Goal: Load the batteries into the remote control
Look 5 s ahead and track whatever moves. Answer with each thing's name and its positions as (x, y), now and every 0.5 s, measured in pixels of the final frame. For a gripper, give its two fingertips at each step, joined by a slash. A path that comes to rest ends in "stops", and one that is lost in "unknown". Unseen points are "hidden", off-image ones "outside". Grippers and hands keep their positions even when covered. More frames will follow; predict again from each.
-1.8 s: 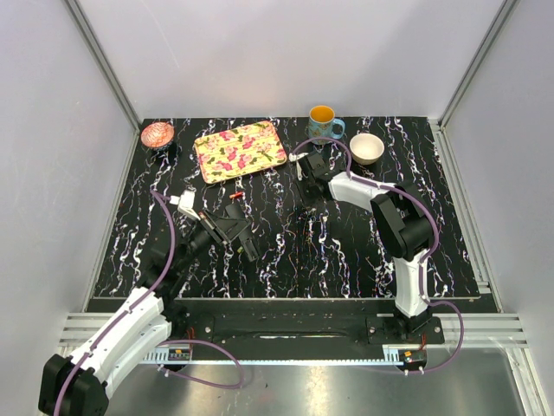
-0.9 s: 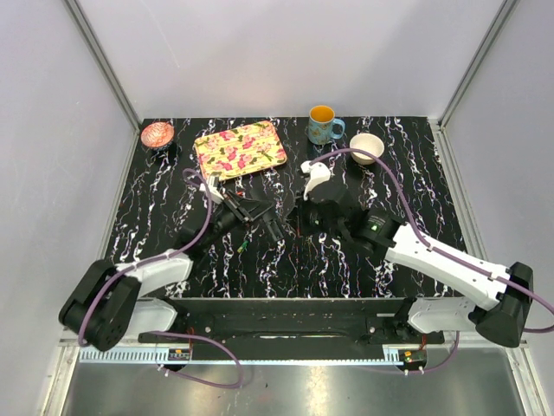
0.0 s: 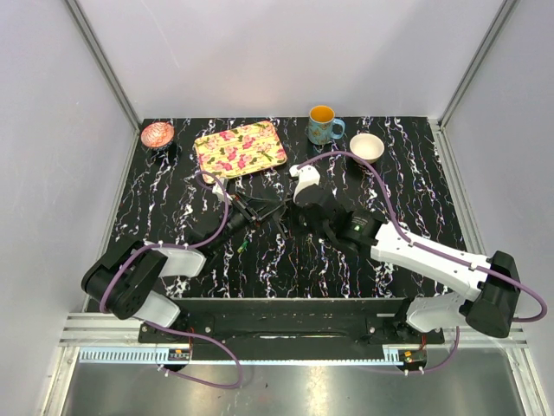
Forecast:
robot's left gripper: (283, 203)/(283, 201) (283, 201)/(283, 199) (284, 200)/(284, 198) (284, 202)/(284, 200) (284, 201)/(284, 199) (284, 198)/(284, 197) (284, 198)/(284, 197) (285, 200)/(285, 198) (286, 197)/(287, 195) (287, 192)/(287, 190) (287, 191)/(287, 190)
robot's right gripper: (283, 218)/(283, 218) (283, 218)/(283, 218) (283, 222)/(283, 222) (280, 225)/(284, 224) (278, 226)/(288, 223) (276, 215)/(289, 211) (291, 207)/(316, 203) (290, 213)/(308, 223) (287, 210)/(301, 223) (288, 214)/(301, 229) (284, 210)/(294, 226)

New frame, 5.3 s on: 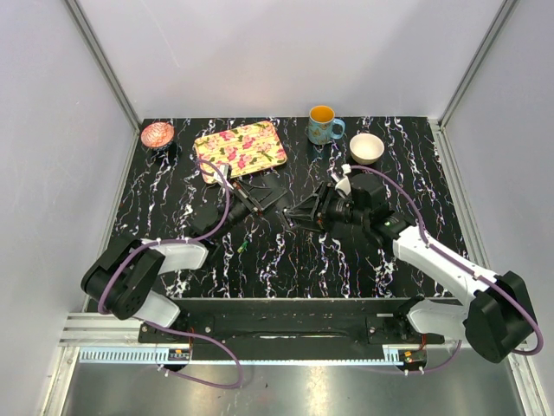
black remote control: (282, 203) (282, 203) (282, 203) (282, 203) (282, 203) (283, 203) (284, 203) (285, 203) (283, 200) (273, 198) (263, 201)
black and orange battery: (288, 220) (288, 220) (288, 220) (288, 220) (288, 220) (289, 221) (290, 221) (291, 221) (290, 217) (281, 214) (270, 217)
robot's left gripper: (286, 190)/(286, 189) (287, 190)/(286, 189) (286, 190)/(286, 189) (286, 190)/(286, 189) (287, 190)/(287, 189) (288, 191)/(288, 189) (289, 189)/(289, 188) (291, 190)/(291, 188) (290, 188)/(290, 187) (281, 185)/(281, 183) (262, 187)/(262, 186)
robot's right gripper: (287, 214)/(292, 222) (285, 210)/(294, 224) (286, 206)/(294, 221) (285, 206)/(292, 220) (285, 211)/(292, 222) (286, 212)/(291, 221) (286, 212)/(291, 221) (286, 216)/(291, 223) (284, 213)/(295, 228) (300, 199)/(316, 207) (296, 209)/(313, 216)

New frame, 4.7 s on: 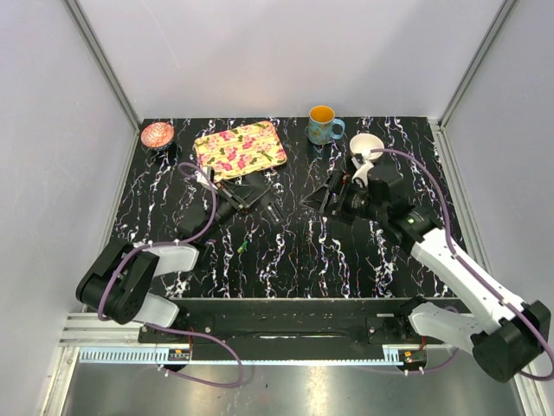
black remote control: (265, 198) (262, 202) (266, 200) (270, 201) (271, 202) (271, 202) (272, 202) stops
black and orange battery: (274, 214) (269, 218) (273, 218) (277, 221) stops
robot's left gripper: (270, 186)/(269, 185) (266, 189)/(265, 188) (273, 189)/(273, 188) (277, 190)/(276, 188) (278, 191)/(277, 189) (278, 190)/(277, 189) (280, 191)/(279, 190) stops
robot's right gripper: (302, 203)/(320, 211) (290, 204)/(304, 210) (277, 212)/(293, 214) (276, 217)/(291, 218) (275, 219)/(290, 220) (274, 219)/(288, 220) (275, 219)/(281, 220) stops

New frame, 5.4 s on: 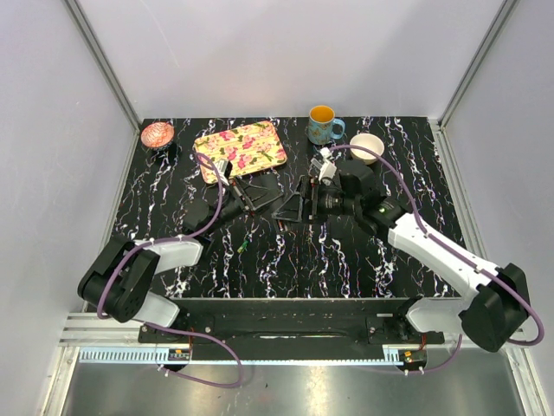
black remote control: (276, 204) (248, 212) (237, 220) (236, 220) (235, 219) (235, 219) (235, 220) (234, 221) (230, 220) (228, 214) (228, 208)
black and orange battery: (280, 224) (255, 232) (244, 241) (242, 241) (241, 240) (241, 240) (241, 242) (240, 243) (238, 243) (237, 236) (237, 231)
robot's left gripper: (283, 193)/(283, 191) (255, 195)/(254, 194) (243, 208)/(242, 208) (241, 205)/(240, 205) (240, 204)/(239, 205) (239, 204)/(238, 205) (239, 206)/(238, 206) (240, 207)/(238, 207) (236, 204)/(235, 205) (233, 193)/(231, 194) (234, 190)/(232, 190)
robot's right gripper: (275, 216)/(289, 219) (296, 202)/(309, 206) (258, 227)/(275, 225) (249, 237)/(263, 237) (247, 238)/(259, 240) (242, 244)/(252, 246) (237, 246)/(246, 249) (240, 249)/(250, 252) (259, 256)/(279, 253) (247, 243)/(265, 228) (241, 256)/(254, 236)

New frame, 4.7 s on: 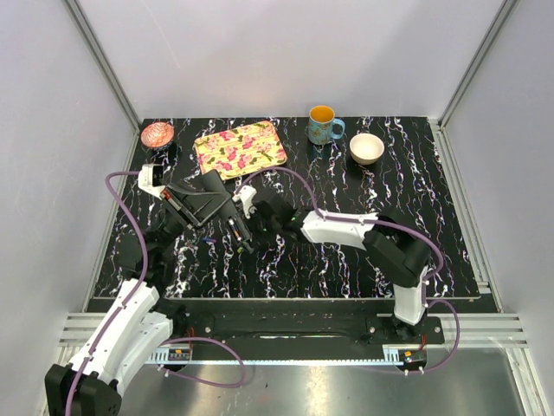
green battery: (242, 247) hidden hidden hidden hidden hidden hidden hidden hidden (309, 214) (310, 215)
robot's left gripper: (232, 190)/(230, 191) (235, 190)/(233, 190) (235, 190)/(233, 190) (235, 190)/(234, 191) (235, 191)/(233, 191) (237, 190)/(235, 190) (237, 188)/(235, 188) (240, 195)/(239, 194) stops
robot's right gripper: (240, 244)/(256, 226) (239, 255)/(253, 235) (237, 254)/(248, 236) (238, 253)/(248, 237) (239, 251)/(246, 241) (261, 244)/(270, 236) (298, 200)/(309, 205) (309, 208)/(315, 217) (311, 211)/(316, 220) (308, 208)/(317, 223) (307, 199)/(323, 210)

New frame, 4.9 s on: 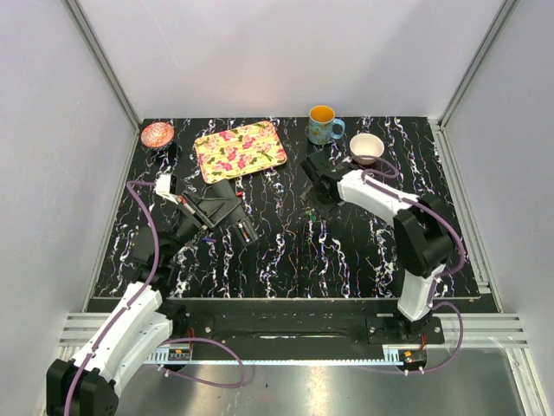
black remote control: (235, 211) (237, 217) (238, 218) (239, 218) (239, 218) (239, 218) (240, 219) stops
robot's right gripper: (308, 203)/(322, 216) (306, 218)/(318, 214) (308, 222)/(316, 218) (309, 221)/(318, 216) (307, 220)/(318, 215) (298, 200)/(324, 193) (301, 207)/(317, 202) (306, 216)/(319, 212) (308, 222)/(317, 218) stops

